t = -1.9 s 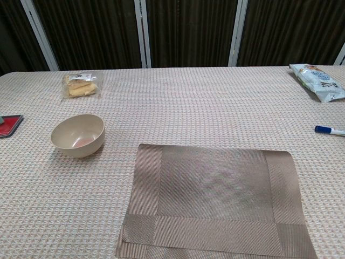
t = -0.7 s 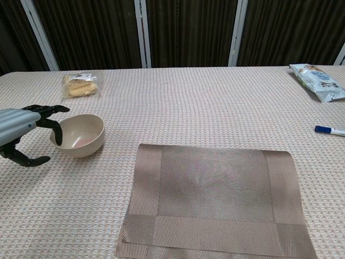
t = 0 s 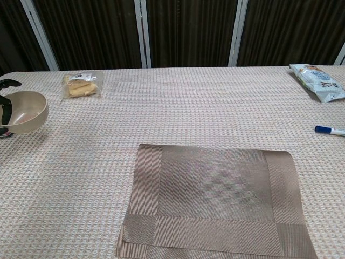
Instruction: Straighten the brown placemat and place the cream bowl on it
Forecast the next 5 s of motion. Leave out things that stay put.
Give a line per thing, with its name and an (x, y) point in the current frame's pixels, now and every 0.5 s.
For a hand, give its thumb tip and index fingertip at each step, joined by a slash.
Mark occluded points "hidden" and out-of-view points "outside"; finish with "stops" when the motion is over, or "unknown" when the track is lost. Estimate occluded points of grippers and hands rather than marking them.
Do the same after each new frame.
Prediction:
cream bowl: (22, 112) (25, 124) stops
brown placemat: (215, 204) (215, 204) (215, 204) (215, 204) (215, 204) (215, 204) (215, 203) (216, 202) (215, 198) (213, 179) (182, 155)
left robot hand: (7, 130)/(4, 124) (10, 143)/(5, 91) (74, 187)/(103, 145) (101, 235)/(127, 204) (113, 242)/(137, 213) (120, 243)/(142, 215) (129, 234)/(144, 218) (137, 224)/(143, 220) (146, 191)/(149, 191) (159, 85)/(162, 81) (127, 63)/(128, 55)

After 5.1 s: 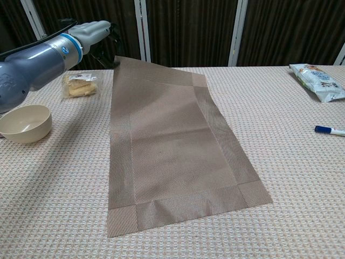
brown placemat: (175, 149) (176, 159) (176, 159) (176, 159) (176, 159) (176, 159) (176, 159) (176, 158) (177, 159) (210, 174) (253, 166)
left robot hand: (119, 63)/(119, 54) (72, 67)/(79, 5) outside outside outside outside outside outside outside outside outside
right robot hand: outside outside (335, 180)/(278, 124) (303, 197)/(249, 148) (280, 202)/(228, 151) (270, 204)/(217, 151) (264, 204)/(213, 151) (254, 193)/(206, 141) (252, 177)/(231, 162) (285, 171)/(277, 169) (319, 137)/(311, 137)

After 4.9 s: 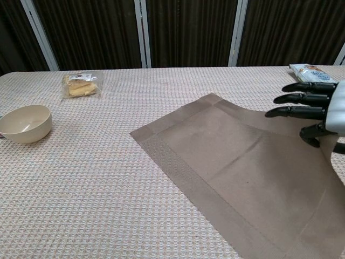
brown placemat: (253, 172) (249, 143) (241, 145) (241, 145) (241, 145) (241, 145) (241, 145) (243, 145) stops
left robot hand: outside outside outside (36, 129)/(64, 73) (96, 148)/(118, 110) (128, 161)/(147, 130) (137, 163)/(154, 135) (139, 160)/(153, 137) (142, 154)/(152, 141) (144, 154)/(152, 145) (145, 152)/(148, 149)
right robot hand: (326, 146)/(318, 146) (288, 103)/(282, 101) (322, 81)/(269, 38) outside outside outside outside outside outside outside outside

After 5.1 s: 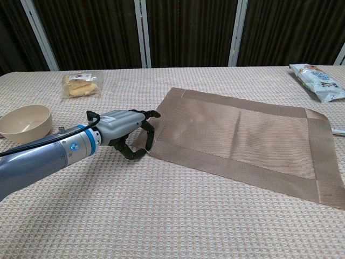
brown placemat: (246, 144) (245, 145) (236, 149) (217, 163) (201, 175) (184, 187) (180, 191) (176, 193) stops
left robot hand: (145, 151)/(148, 149) (146, 152)/(148, 151) (139, 159)/(140, 158) (116, 190)/(119, 189) (95, 212)/(98, 211) (67, 223)/(71, 223) (60, 231)/(64, 230) (37, 251)/(59, 227) (30, 167)/(77, 103) (9, 148)/(34, 112) (5, 141)/(15, 124)

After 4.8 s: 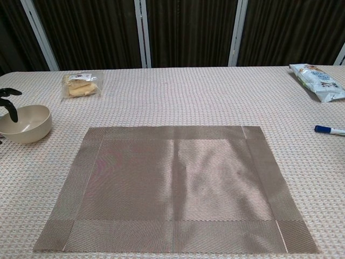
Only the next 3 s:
cream bowl: (25, 124) (25, 119) (45, 106) (108, 124) (157, 152) (170, 162) (172, 163)
left robot hand: (1, 142)/(16, 121) (10, 138)/(14, 127) (33, 127)/(31, 119) (93, 145)/(92, 136) (139, 173)/(140, 164) (140, 178)/(159, 137) outside

